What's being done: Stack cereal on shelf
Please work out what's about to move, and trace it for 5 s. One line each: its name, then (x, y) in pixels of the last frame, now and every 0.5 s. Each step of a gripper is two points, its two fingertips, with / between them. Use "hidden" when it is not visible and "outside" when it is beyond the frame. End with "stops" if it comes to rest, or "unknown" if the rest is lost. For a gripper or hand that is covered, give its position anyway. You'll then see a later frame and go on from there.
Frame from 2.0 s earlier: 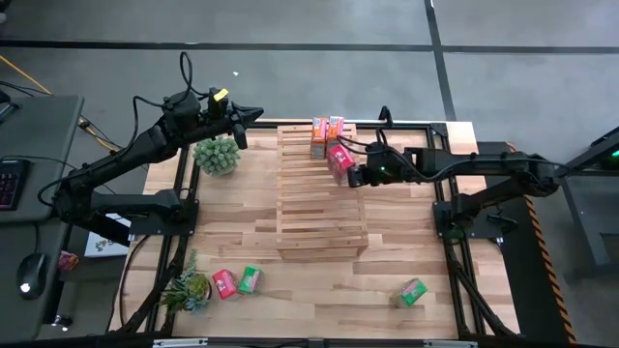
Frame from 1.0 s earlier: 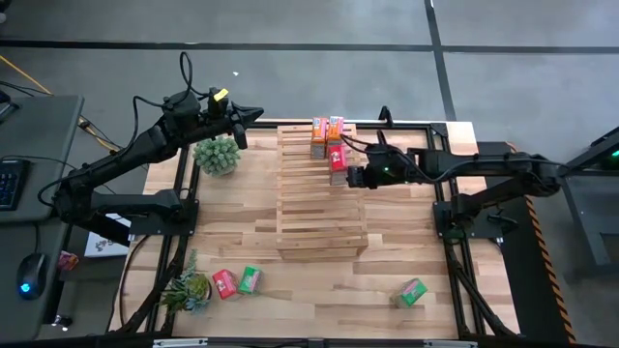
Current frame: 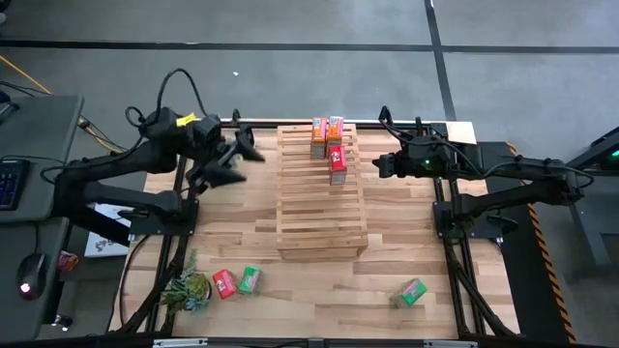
red cereal box: (225, 284) (225, 284) (225, 284) (225, 284) (225, 284) hidden hidden hidden (306, 162) (315, 171) (319, 172)
robot's left gripper: (265, 160)/(247, 178) (229, 226)/(212, 245) (220, 262)/(201, 275) (228, 278)/(209, 288) (235, 279)/(217, 289) (234, 281)/(220, 289) (222, 273)/(215, 278) (245, 186)/(241, 195) (299, 156)/(299, 166) (308, 166)/(308, 175) (313, 165)/(313, 178)
robot's right gripper: (372, 162)/(373, 162) (375, 160)/(375, 160) (381, 159)/(381, 159) stops

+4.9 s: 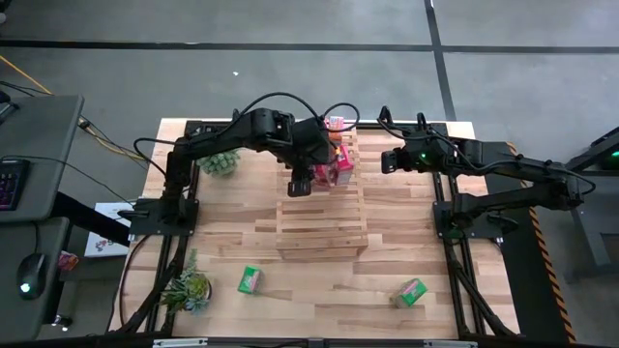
red cereal box: (320, 172) (317, 174) (313, 175) (313, 175) (313, 175) (316, 165) (313, 155) stops
robot's left gripper: (312, 166)/(312, 177) (311, 161)/(311, 178) (292, 138)/(295, 154) (293, 183)/(293, 184) (309, 198)/(309, 198) (310, 184)/(310, 184) (308, 169)/(308, 169) (310, 183)/(310, 183) (302, 175)/(302, 175) (285, 147)/(285, 147) (288, 138)/(294, 153)
robot's right gripper: (383, 155)/(383, 155) (382, 155)/(382, 155) (381, 153)/(381, 153) (380, 154)/(380, 154) (370, 154)/(370, 154) (354, 166)/(354, 166) (352, 168)/(352, 168) (352, 169)/(352, 169) (353, 169)/(353, 169) (355, 162)/(355, 162) (358, 164)/(358, 164)

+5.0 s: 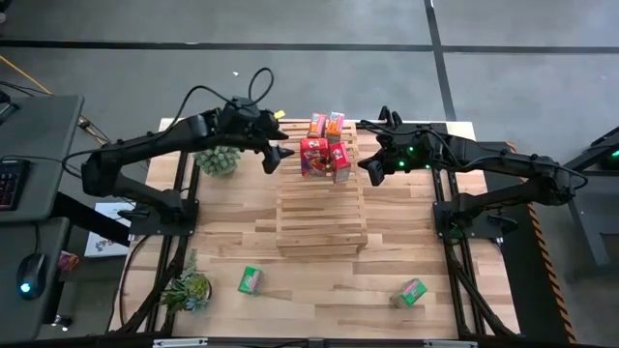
red cereal box: (314, 158) (314, 158) (314, 158) (314, 160) (313, 166) (312, 173) (319, 174) (317, 172) stops
robot's left gripper: (288, 138)/(294, 153) (296, 145)/(300, 161) (305, 148)/(308, 165) (304, 148)/(306, 160) (297, 155)/(298, 165) (307, 161)/(304, 172) (312, 162)/(309, 173) (314, 154)/(311, 169) (313, 146)/(310, 164) (289, 159)/(288, 165) (300, 184)/(300, 184)

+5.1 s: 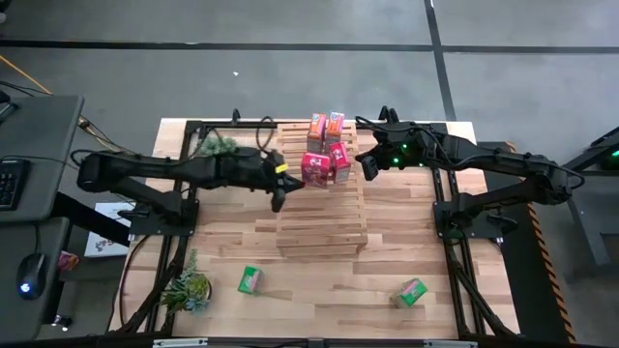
robot's left gripper: (304, 185)/(304, 185) (307, 176)/(307, 176) (305, 168)/(305, 168) (304, 155)/(304, 155) (304, 155)/(304, 155) (292, 153)/(292, 153) (299, 166)/(299, 166) (299, 164)/(299, 164) (298, 165)/(298, 165) (305, 168)/(305, 168) (308, 168)/(308, 168)
robot's right gripper: (355, 158)/(355, 158) (350, 164)/(350, 164) (349, 166)/(349, 166) (346, 165)/(346, 165) (347, 163)/(347, 163) (349, 164)/(349, 164) (354, 170)/(354, 170) (357, 172)/(357, 172) (361, 168)/(361, 168) (350, 172)/(350, 172) (345, 177)/(345, 177)

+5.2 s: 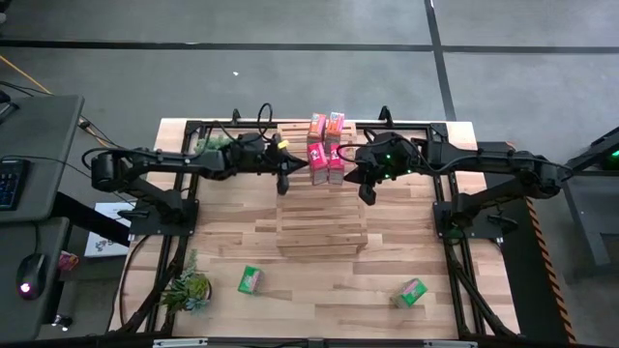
robot's left gripper: (307, 164)/(307, 164) (297, 152)/(297, 152) (303, 127)/(303, 127) (304, 130)/(304, 130) (305, 141)/(305, 141) (311, 138)/(311, 138) (311, 138)/(311, 138) (299, 121)/(299, 121) (273, 164)/(273, 164) (260, 245)/(257, 257) (234, 284)/(248, 286)
robot's right gripper: (344, 179)/(344, 179) (355, 172)/(355, 172) (350, 138)/(350, 138) (344, 140)/(344, 140) (342, 145)/(342, 145) (340, 145)/(340, 145) (347, 137)/(347, 137) (354, 130)/(354, 130) (371, 133)/(371, 133) (376, 134)/(376, 134) (378, 134)/(378, 134)

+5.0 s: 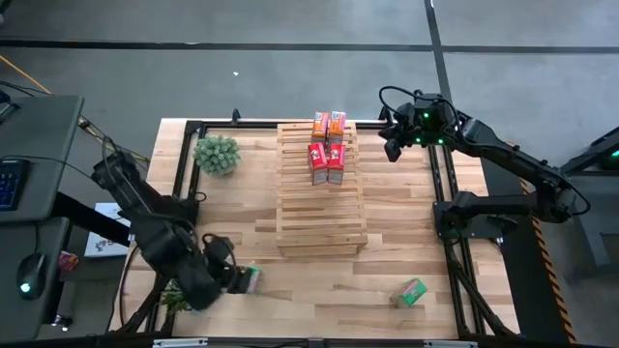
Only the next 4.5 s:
robot's left gripper: (234, 284)/(248, 286) (237, 274)/(252, 277) (237, 274)/(252, 278) (241, 277)/(256, 282) (243, 273)/(258, 278) (244, 272)/(259, 277) (245, 273)/(260, 278) (245, 279)/(259, 284) (248, 279)/(261, 283) (237, 289)/(245, 296)

